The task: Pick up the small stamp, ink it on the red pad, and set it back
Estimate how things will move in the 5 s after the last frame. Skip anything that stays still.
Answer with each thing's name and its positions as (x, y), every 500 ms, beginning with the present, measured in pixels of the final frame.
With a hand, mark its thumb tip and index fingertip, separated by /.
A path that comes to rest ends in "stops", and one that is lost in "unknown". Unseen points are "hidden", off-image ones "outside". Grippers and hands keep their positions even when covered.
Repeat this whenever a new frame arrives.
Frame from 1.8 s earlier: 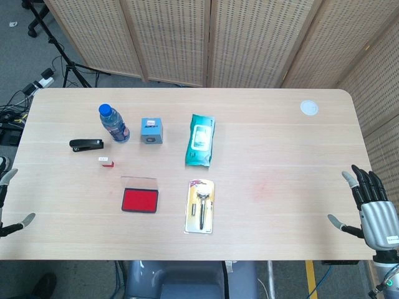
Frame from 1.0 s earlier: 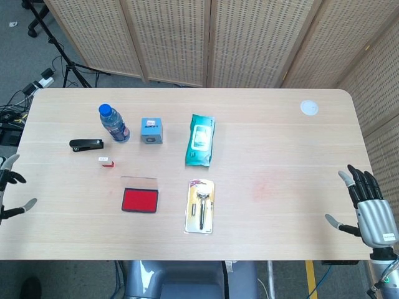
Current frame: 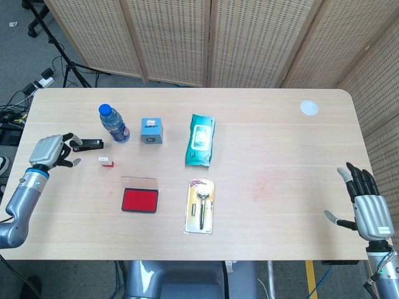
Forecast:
small white and red stamp: (106, 162) (106, 162) (106, 162) (106, 162) (106, 162) (107, 161) (100, 161) (97, 168) (103, 192) (123, 198) (134, 200)
left robot hand: (80, 159)/(82, 144) (91, 158)/(93, 148) (100, 159)/(102, 151) (104, 162)/(105, 155) (104, 163)/(105, 156) (104, 163)/(105, 157) (97, 162)/(98, 156) (92, 169)/(93, 164) (98, 194)/(100, 190) (120, 200)/(123, 195) (132, 201)/(135, 197)

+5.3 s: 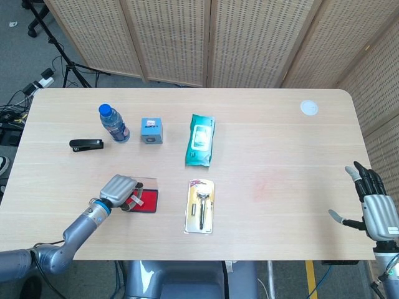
small white and red stamp: (138, 201) (139, 201) (136, 199) (130, 196) (94, 180) (91, 178) (97, 177) stops
left robot hand: (135, 202)/(139, 197) (138, 202)/(141, 198) (134, 201)/(137, 196) (127, 197)/(130, 192) (91, 181)/(93, 176) (87, 179)/(89, 173) (94, 178)/(96, 173) (96, 178)/(98, 173) (97, 179)/(100, 170) (93, 179)/(97, 166) (59, 177)/(54, 135)

